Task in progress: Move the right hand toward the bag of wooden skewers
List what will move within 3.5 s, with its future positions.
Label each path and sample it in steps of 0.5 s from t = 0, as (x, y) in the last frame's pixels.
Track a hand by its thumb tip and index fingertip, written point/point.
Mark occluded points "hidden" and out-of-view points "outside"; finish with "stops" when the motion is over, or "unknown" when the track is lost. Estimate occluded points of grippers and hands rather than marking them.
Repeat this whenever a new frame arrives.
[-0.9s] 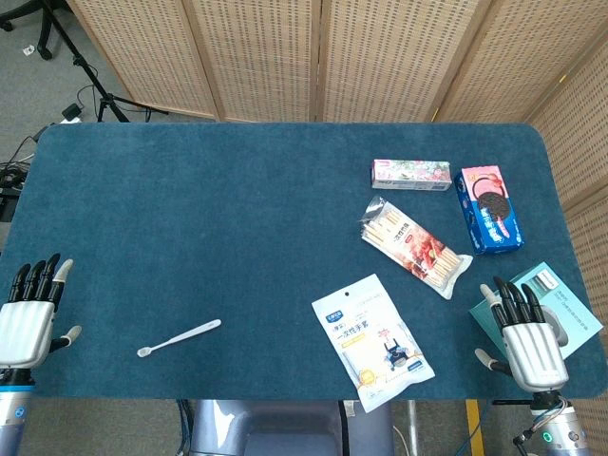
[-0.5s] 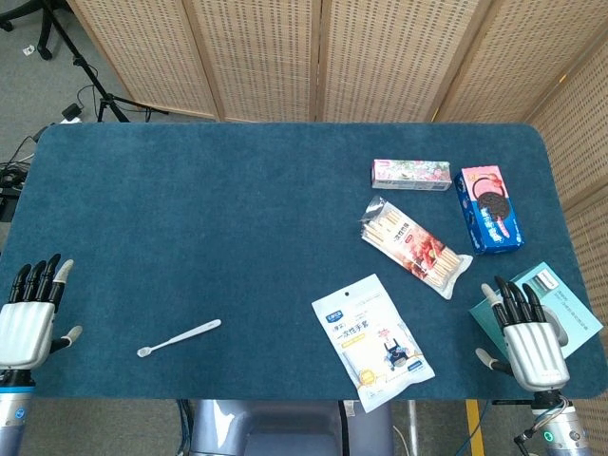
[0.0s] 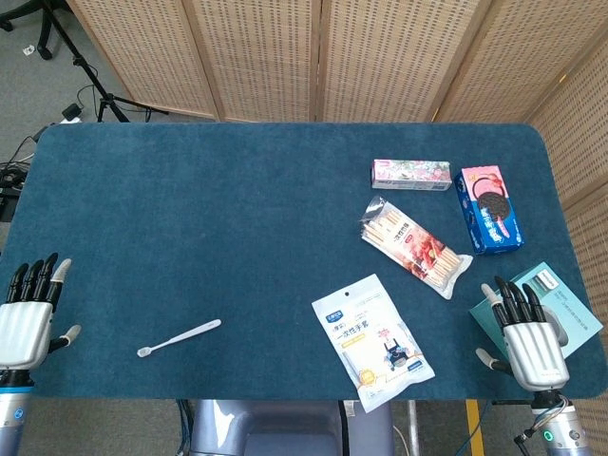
right robot hand: (478, 350)/(484, 286) (477, 347)/(483, 283) (472, 323)/(473, 262) (455, 275)/(444, 227) (439, 271)/(424, 232) (414, 266)/(404, 239) (415, 267)/(406, 242) (412, 269)/(404, 246)

